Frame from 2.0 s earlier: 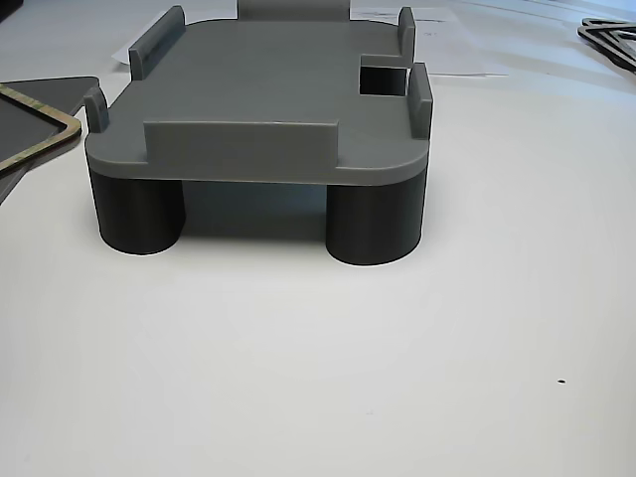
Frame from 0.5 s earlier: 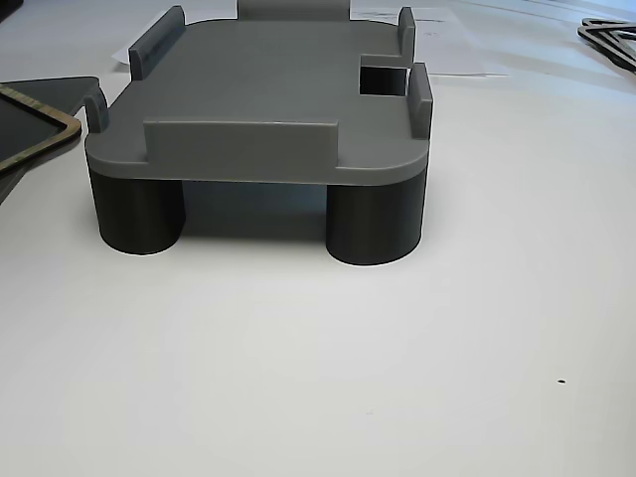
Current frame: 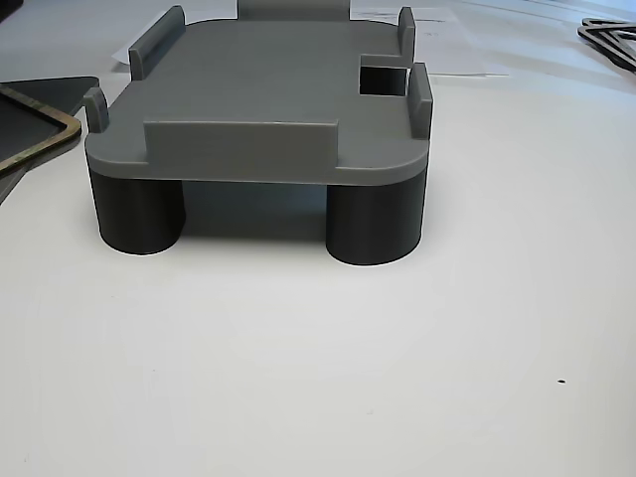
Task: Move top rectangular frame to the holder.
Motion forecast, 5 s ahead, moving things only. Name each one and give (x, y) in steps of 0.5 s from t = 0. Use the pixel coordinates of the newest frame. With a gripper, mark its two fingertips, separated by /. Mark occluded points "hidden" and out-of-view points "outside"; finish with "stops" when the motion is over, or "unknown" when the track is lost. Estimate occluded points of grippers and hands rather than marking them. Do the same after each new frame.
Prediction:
rectangular frame with tan adhesive: (8, 129) (8, 129) (8, 129) (8, 129) (8, 129) (8, 130) (8, 130) (9, 117) (11, 85) (8, 32) hidden
black robot gripper: outside outside outside (19, 36)/(0, 48) (26, 64)/(0, 79) (22, 73)/(0, 85) (17, 82)/(0, 92) (22, 76)/(6, 84) (40, 47)/(22, 55) outside outside

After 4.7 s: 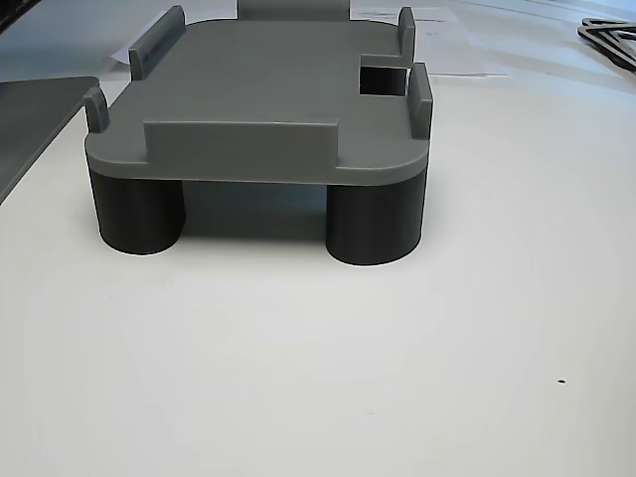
rectangular frame with tan adhesive: (5, 5) hidden hidden hidden hidden hidden (272, 0) (282, 12) (280, 26) (278, 33) (277, 39)
black robot gripper: outside outside outside outside outside outside (154, 22)/(177, 24) (129, 49)/(157, 51) (131, 59)/(159, 59) (130, 64)/(158, 63) (128, 70)/(158, 68)

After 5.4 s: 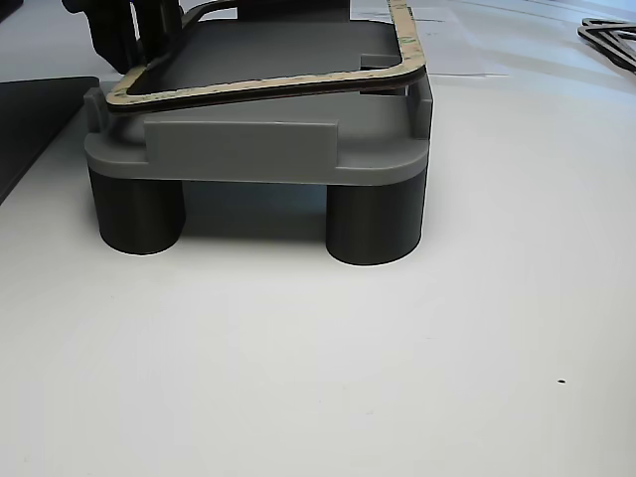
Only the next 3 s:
rectangular frame with tan adhesive: (275, 45) (272, 56) (270, 66) (269, 74) stops
black robot gripper: (127, 75)/(157, 72) (109, 80)/(163, 75) outside outside outside outside outside

